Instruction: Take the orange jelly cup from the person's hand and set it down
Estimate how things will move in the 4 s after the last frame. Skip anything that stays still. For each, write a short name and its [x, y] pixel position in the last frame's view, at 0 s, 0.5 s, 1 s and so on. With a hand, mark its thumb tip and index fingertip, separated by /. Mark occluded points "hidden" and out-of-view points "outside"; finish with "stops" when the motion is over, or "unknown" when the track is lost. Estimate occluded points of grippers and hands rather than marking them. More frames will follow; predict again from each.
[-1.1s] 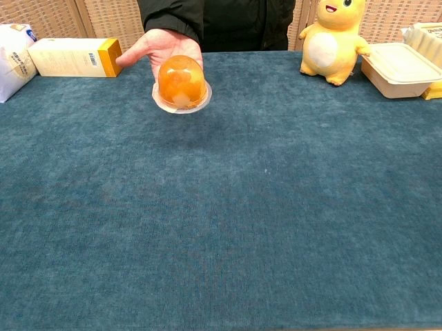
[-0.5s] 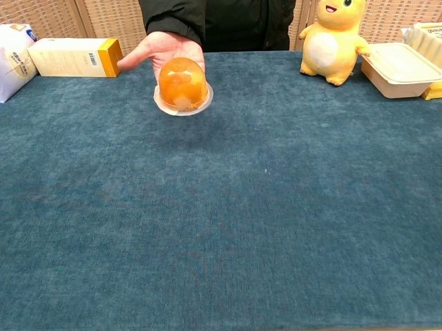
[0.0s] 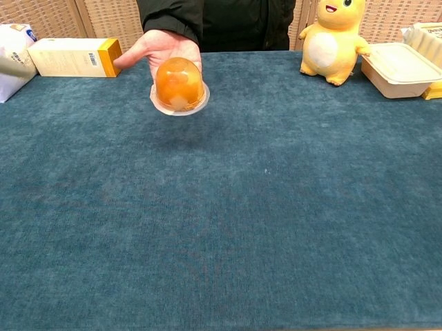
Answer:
orange jelly cup: [180, 87] [178, 83] [178, 76] [173, 85] [178, 74] [160, 66] [112, 101] [104, 145] [114, 162]
human hand: [115, 63]/[164, 105] [113, 61]/[162, 101] [112, 58]/[162, 96] [110, 62]/[158, 103] [113, 64]/[165, 101] [123, 56]/[179, 94] [135, 56]/[188, 90] [142, 59]/[186, 83] [153, 59]/[181, 79]
robot hand: [30, 74]/[45, 3] [163, 92]/[195, 21] [167, 96]/[192, 30] [171, 95]/[181, 54] [177, 81]/[184, 47] [154, 74]/[166, 36] [102, 109]/[119, 72] [90, 138]/[113, 90] [93, 134]/[126, 61]

